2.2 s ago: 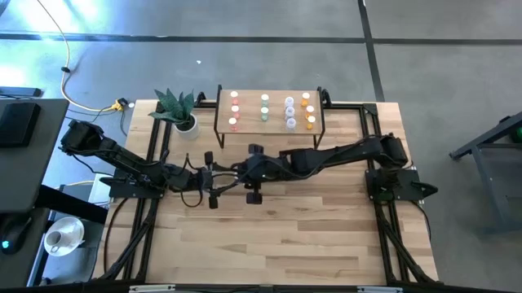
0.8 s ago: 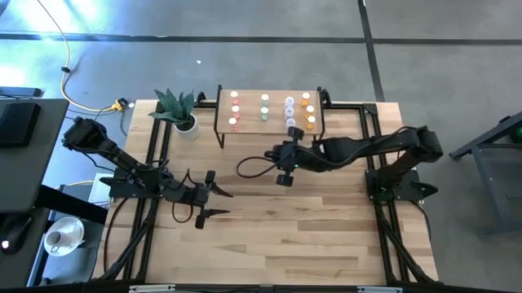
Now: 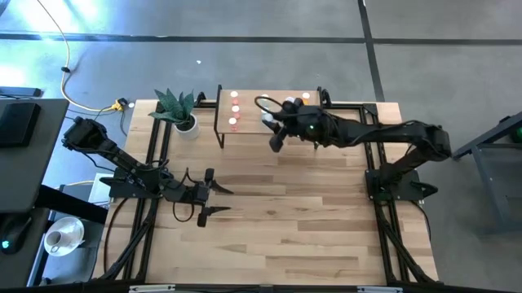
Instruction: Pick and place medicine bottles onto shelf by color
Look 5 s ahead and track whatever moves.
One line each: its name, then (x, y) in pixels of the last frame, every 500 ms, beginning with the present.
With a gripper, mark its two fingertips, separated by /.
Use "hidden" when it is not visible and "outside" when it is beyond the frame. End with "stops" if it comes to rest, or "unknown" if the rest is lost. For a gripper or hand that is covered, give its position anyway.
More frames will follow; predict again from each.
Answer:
robot's left gripper: (233, 194)/(231, 208) (233, 194)/(231, 208) (233, 194)/(231, 208) (233, 194)/(231, 208) (233, 194)/(231, 208) (233, 194)/(231, 208) (233, 194)/(231, 208) (233, 194)/(231, 207) (233, 194)/(231, 208) (221, 182)/(219, 196) (212, 172)/(211, 186)
robot's right gripper: (263, 121)/(266, 117) (260, 124)/(263, 120) (261, 124)/(264, 120) (261, 125)/(266, 119) (259, 122)/(264, 116) (263, 120)/(268, 112) (288, 133)/(293, 126) (289, 134)/(293, 127) (291, 138)/(296, 130) (297, 153)/(300, 144) (312, 171)/(314, 162)

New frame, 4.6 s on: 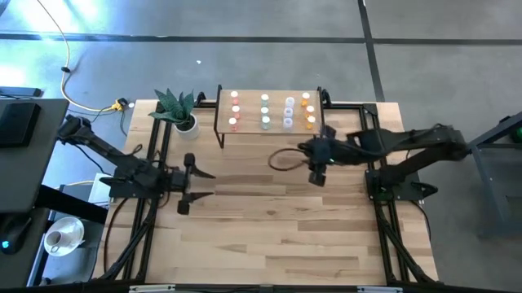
robot's left gripper: (217, 179)/(216, 194) (212, 171)/(211, 184) (212, 165)/(213, 178) (213, 158)/(214, 170) (213, 158)/(214, 169) (213, 158)/(213, 171) (207, 156)/(207, 169) stops
robot's right gripper: (301, 158)/(304, 149) (315, 173)/(316, 164) (326, 167)/(327, 159) stops

